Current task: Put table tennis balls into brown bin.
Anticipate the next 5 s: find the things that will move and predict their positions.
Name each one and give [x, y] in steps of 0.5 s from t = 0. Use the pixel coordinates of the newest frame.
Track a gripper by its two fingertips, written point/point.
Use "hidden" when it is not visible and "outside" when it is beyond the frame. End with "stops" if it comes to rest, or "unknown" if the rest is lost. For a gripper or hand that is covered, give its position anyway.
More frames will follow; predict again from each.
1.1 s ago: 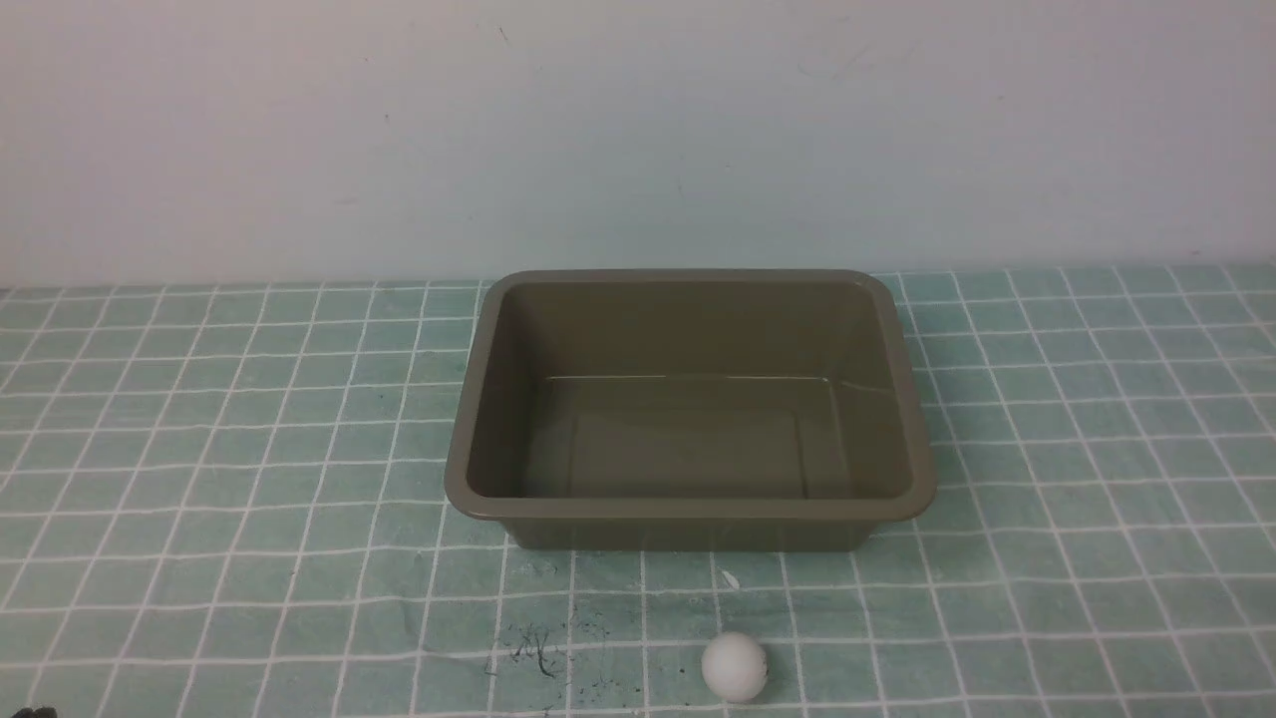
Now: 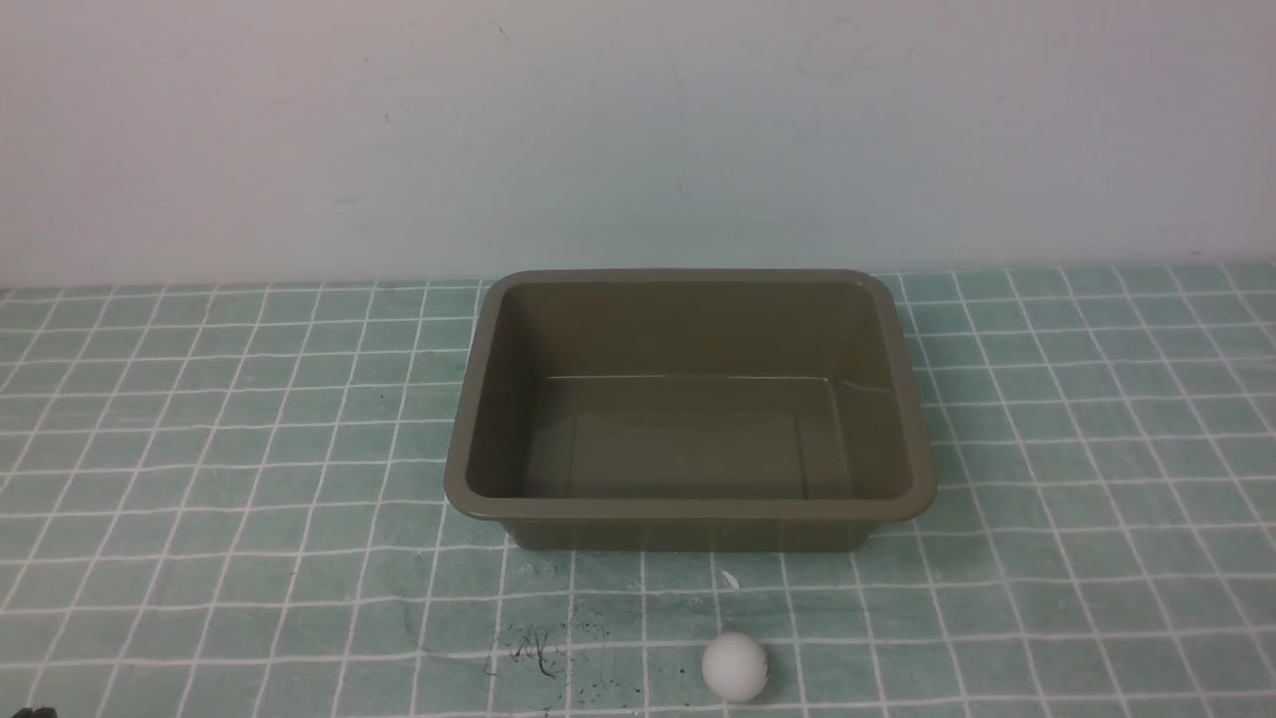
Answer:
white table tennis ball: [734, 666] [734, 666] [734, 666] [734, 666] [734, 666] hidden [736, 469] [724, 399] [728, 385] [744, 385] [752, 381]
robot's right gripper: outside outside [995, 577]/[996, 576] [735, 629]/[780, 595] [706, 690]/[771, 636] [727, 631]/[776, 589] [701, 381]/[781, 342] [1037, 177]/[1038, 177] outside outside outside

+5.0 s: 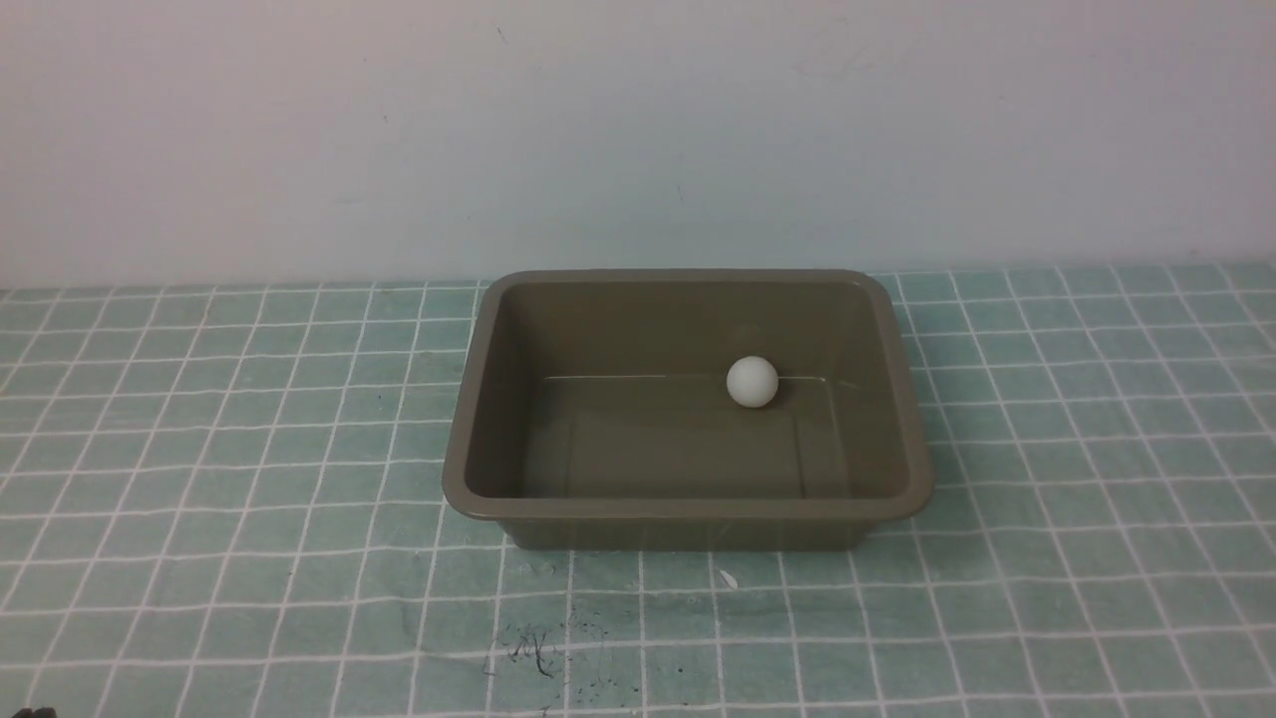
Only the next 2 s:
white table tennis ball: [752, 381] [738, 387] stops

